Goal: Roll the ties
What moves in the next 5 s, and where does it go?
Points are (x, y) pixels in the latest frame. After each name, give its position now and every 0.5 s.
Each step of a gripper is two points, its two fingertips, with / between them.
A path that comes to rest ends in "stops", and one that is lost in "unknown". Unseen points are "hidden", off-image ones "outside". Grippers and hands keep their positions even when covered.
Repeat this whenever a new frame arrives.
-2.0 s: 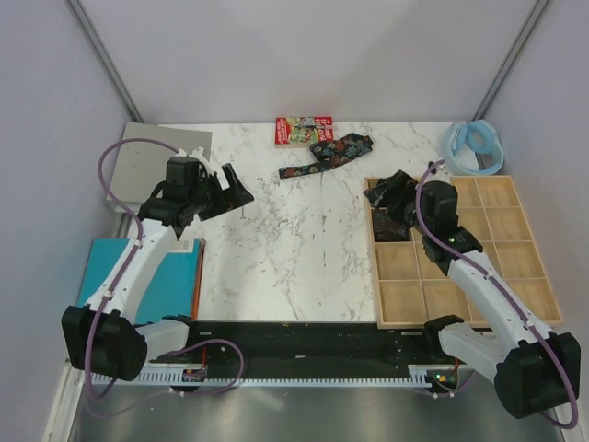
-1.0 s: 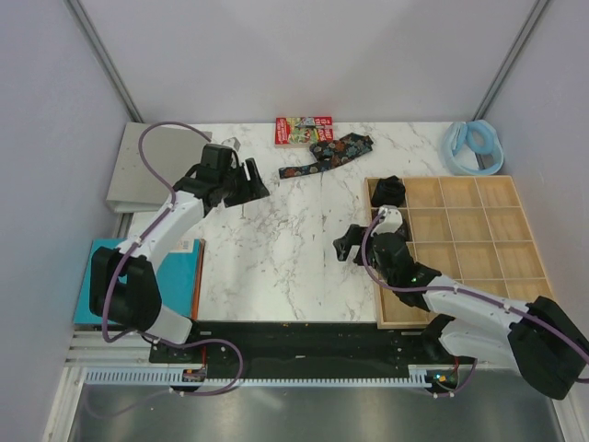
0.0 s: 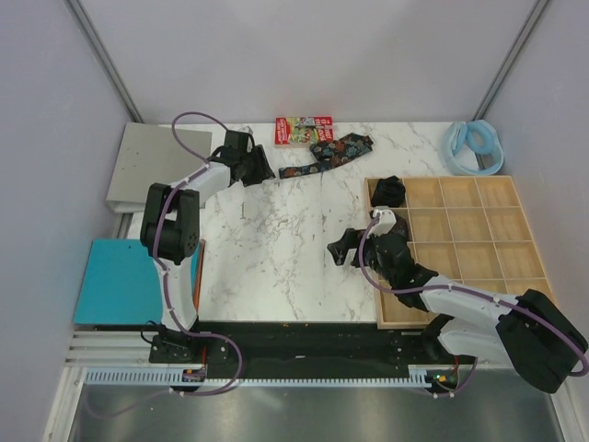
dark floral tie: (335, 155) (335, 155) (335, 155) (334, 156) (332, 158) (331, 163) (326, 177) (317, 191) (309, 192) (302, 193) (300, 195)
robot's left gripper: (263, 180)/(275, 176) (274, 177)/(282, 174) (277, 174)/(285, 171) (279, 174)/(285, 172) (284, 173)/(284, 173) (279, 186)/(279, 186) (268, 219)/(268, 219) (243, 237)/(243, 237) (223, 252)/(223, 252) (215, 259)/(215, 259) (215, 263)/(215, 263)
robot's right gripper: (329, 245)/(353, 243) (333, 242)/(356, 240) (333, 241)/(355, 240) (334, 240)/(355, 239) (334, 240)/(356, 239) (334, 242)/(356, 242) (321, 233)/(341, 240) (300, 234)/(320, 249) (270, 230)/(281, 235) (255, 230)/(260, 231) (271, 181)/(283, 184)

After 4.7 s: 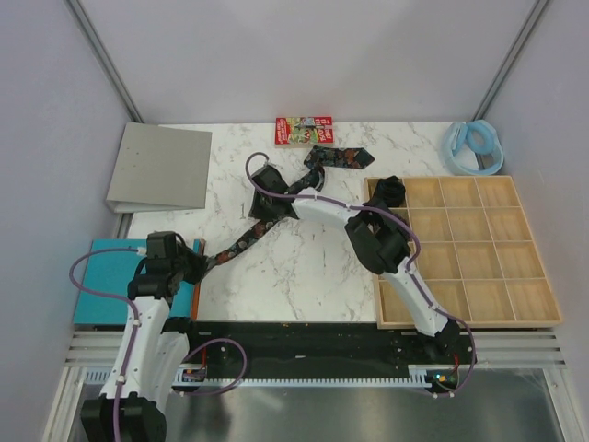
dark floral tie: (301, 193) (300, 196) (298, 196) (298, 196) (298, 196) (308, 197) (318, 201) (318, 204) (318, 204) (318, 204) (312, 203)
robot's left gripper: (214, 261)/(214, 261) (215, 264)/(215, 264) (209, 254)/(209, 254) (203, 253)/(203, 253) (201, 251)/(201, 251) (204, 247)/(204, 247) (216, 259)/(216, 259) (216, 255)/(219, 251) (219, 255)/(219, 255) stops
robot's right gripper: (252, 214)/(257, 215) (301, 158)/(320, 166) (306, 165)/(331, 171) (302, 160)/(327, 164) (314, 169)/(315, 170) (353, 162)/(353, 162) (362, 181)/(363, 181) (337, 164)/(363, 162) (357, 194)/(371, 196) (350, 197)/(354, 198) (344, 161)/(350, 162)

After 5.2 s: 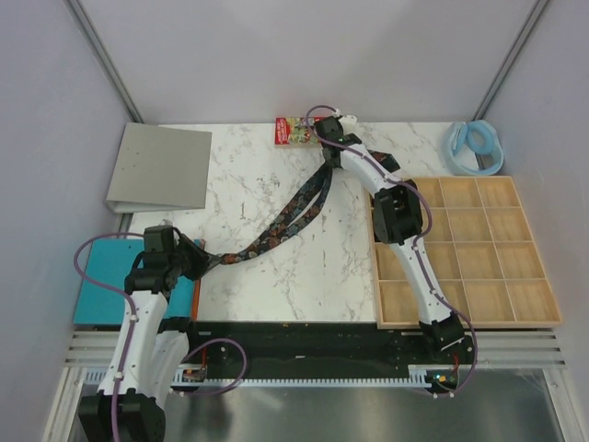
dark floral tie: (309, 203) (309, 197) (309, 195) (311, 195) (311, 195) (311, 195) (312, 195) (319, 190) (325, 187) (321, 198) (317, 205)
robot's left gripper: (219, 259)/(219, 259) (218, 253)/(218, 253) (216, 245)/(216, 245) (215, 244)/(215, 244) (215, 244)/(215, 244) (215, 243)/(215, 243) (215, 242)/(215, 242) (208, 214)/(208, 214) (201, 205)/(201, 205) (211, 245)/(211, 245) (216, 253)/(216, 253)
robot's right gripper: (339, 162)/(345, 163) (355, 161)/(368, 170) (372, 152)/(388, 166) (383, 160)/(402, 170) (388, 159)/(410, 167) (387, 164)/(405, 170) (390, 166)/(390, 166) (396, 150)/(396, 150) (420, 142)/(420, 142) (407, 155)/(410, 157) (384, 156)/(396, 163)

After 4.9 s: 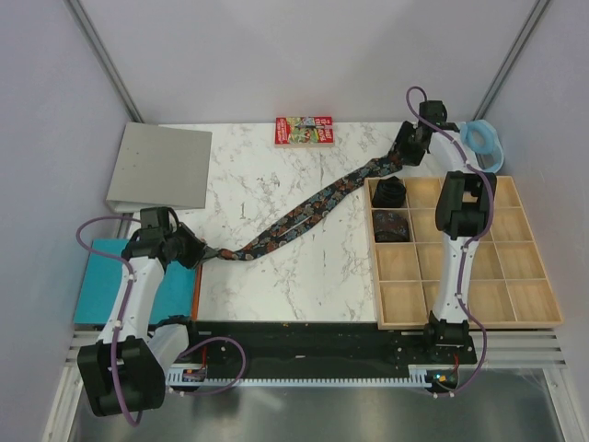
robot's right gripper: (388, 156)/(401, 163) (378, 164)/(390, 171) (374, 157)/(385, 163) (369, 160)/(376, 164) (372, 162)/(372, 162) (375, 158)/(375, 158) (388, 148)/(388, 148) (390, 152)/(390, 153) (379, 162)/(390, 171) (332, 180)/(343, 185) (243, 247)/(245, 247)

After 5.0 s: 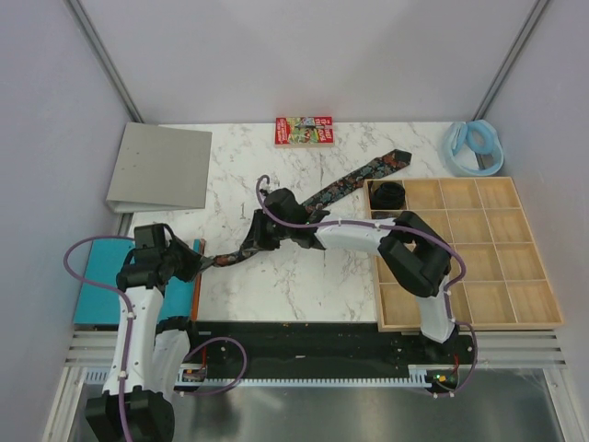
robot's left gripper: (211, 261)/(211, 261) (211, 261)/(211, 261) (209, 260)/(209, 260) (209, 259)/(209, 259) (209, 259)/(209, 259) (208, 258)/(208, 258) (209, 257)/(209, 257) (214, 255)/(214, 255) (234, 262)/(234, 262) (239, 259)/(239, 259) (243, 251)/(243, 251)
robot's right gripper: (243, 247)/(245, 247) (228, 255)/(229, 255) (235, 246)/(236, 246) (228, 262)/(229, 262) (234, 266)/(235, 266) (228, 252)/(228, 252) (219, 266)/(219, 266) (248, 247)/(248, 247) (272, 234)/(272, 234) (280, 244)/(280, 244) (277, 247)/(277, 247)

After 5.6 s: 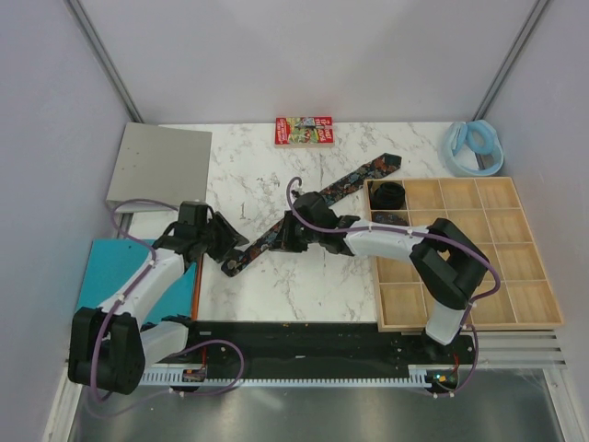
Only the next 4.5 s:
robot's left gripper: (237, 250)/(247, 240) (228, 253)/(229, 252) (229, 261)/(229, 261) (230, 269)/(230, 269) (231, 269)/(231, 269) (222, 272)/(229, 265) (222, 283)/(228, 277) (221, 272)/(227, 266) (225, 278)/(231, 270) (228, 270)/(228, 270)
robot's right gripper: (270, 248)/(270, 248) (239, 244)/(239, 244) (237, 252)/(237, 252) (236, 255)/(236, 255) (241, 262)/(241, 262) stops

